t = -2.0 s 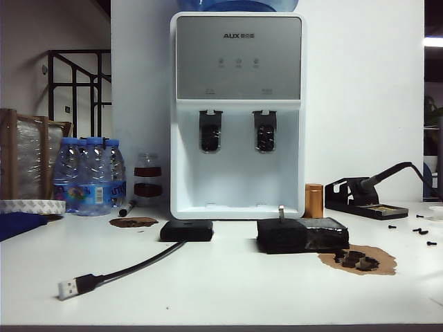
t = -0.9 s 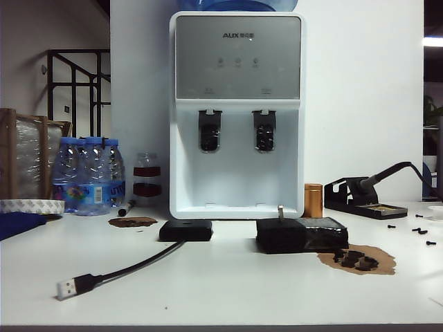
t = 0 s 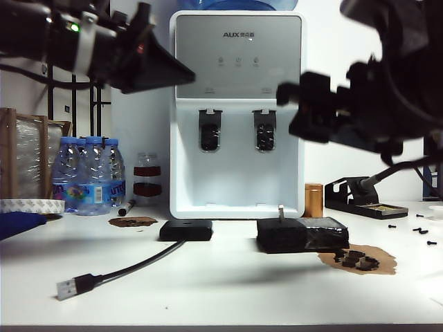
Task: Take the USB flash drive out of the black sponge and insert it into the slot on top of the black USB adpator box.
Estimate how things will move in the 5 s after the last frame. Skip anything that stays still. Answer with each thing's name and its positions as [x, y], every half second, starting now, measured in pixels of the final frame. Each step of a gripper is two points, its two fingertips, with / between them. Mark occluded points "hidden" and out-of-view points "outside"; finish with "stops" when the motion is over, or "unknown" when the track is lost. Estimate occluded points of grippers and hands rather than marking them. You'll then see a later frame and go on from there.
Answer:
silver USB flash drive: [282, 216] [282, 216] [282, 216] hidden hidden hidden [292, 214] [292, 214] [292, 214] hidden hidden
black taped sponge block: [302, 235] [302, 235] [302, 235] [307, 235] [310, 234] [313, 233] stops
left gripper: [195, 77]/[192, 75] [219, 149]/[216, 146] [247, 176]/[243, 173] [260, 192]/[253, 188] [271, 194]/[262, 191] [283, 196]/[271, 193] [292, 199]/[279, 195] [258, 205]/[243, 201] [255, 214]/[241, 209] stops
right gripper: [291, 129]/[315, 130] [252, 170]/[279, 170] [263, 205]/[289, 203] [265, 212]/[292, 210] [266, 211]/[293, 209] [268, 209]/[295, 208] [279, 208]/[303, 206] [275, 185]/[300, 184] [280, 202]/[304, 201] [278, 217]/[302, 215] [275, 218]/[296, 216]

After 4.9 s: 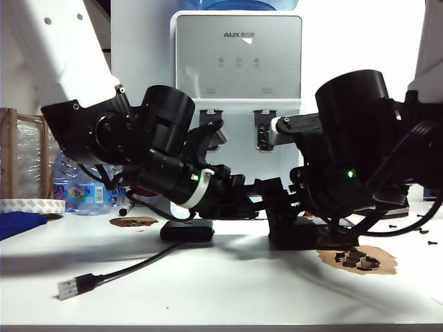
silver USB flash drive: hidden hidden hidden hidden hidden hidden hidden [301, 64] [310, 21] hidden [193, 100]
black taped sponge block: [314, 233] [318, 233] [315, 232] [310, 224] [311, 237] [328, 232] [335, 239] stops
left gripper: [258, 214]/[243, 209] [260, 214]/[244, 209] [260, 214]/[244, 209] [265, 205]/[252, 201] [275, 215]/[262, 211] [285, 221]/[270, 216] [285, 224]/[271, 218] [256, 211]/[238, 207] [212, 147]/[197, 144] [168, 114]/[161, 109] [119, 127]/[115, 123]
right gripper: [273, 219]/[296, 216] [289, 216]/[297, 214] [287, 214]/[294, 213] [281, 206]/[288, 204] [281, 218]/[287, 216] [285, 213]/[291, 211] [293, 209]/[298, 207] [288, 99]/[292, 97] [292, 9]/[296, 7] outside [172, 88]/[174, 85]

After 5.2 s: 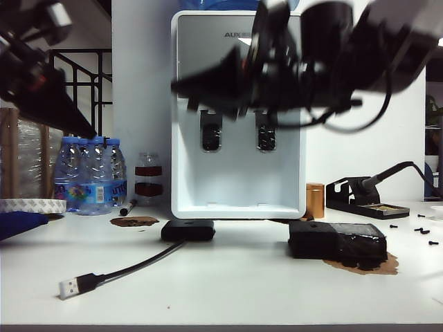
silver USB flash drive: [193, 100] [176, 182] [182, 207] [180, 213] [190, 212] [184, 213] [185, 214] [188, 214] [189, 215] hidden hidden
left gripper: [96, 136]/[92, 133] [35, 131]/[33, 128] [34, 145]/[32, 142] [37, 148]/[35, 146] [40, 150]/[38, 147] [42, 150]/[40, 147] [42, 150]/[39, 147] [42, 150]/[40, 147] [45, 147]/[43, 144] [50, 144]/[48, 141] [55, 141]/[53, 139]
right gripper: [172, 88]/[174, 85] [154, 175]/[156, 173] [159, 205]/[162, 202] [158, 211]/[160, 208] [169, 210]/[171, 207] [163, 210]/[165, 207] [163, 210]/[165, 207] [166, 213]/[168, 210] [167, 215]/[169, 212] [166, 217]/[168, 215] [165, 220]/[167, 217]

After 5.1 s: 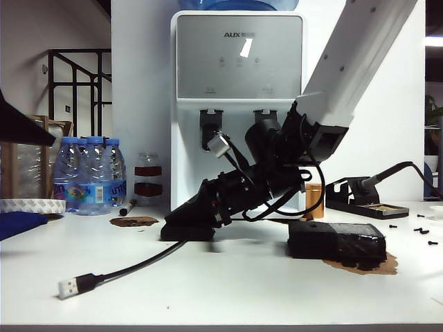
left gripper: [55, 141]/[53, 138] [52, 145]/[50, 142] [52, 146]/[50, 143] [52, 146]/[50, 143] [52, 146]/[50, 143] [52, 146]/[50, 143] [51, 146]/[49, 143] [14, 104]/[12, 101] outside outside outside
right gripper: [165, 220]/[167, 217] [164, 221]/[167, 217] [162, 208]/[167, 204] [161, 188]/[166, 184] [188, 155]/[195, 152] [238, 119]/[248, 118] [305, 80]/[319, 81] [370, 65]/[384, 65] outside outside outside

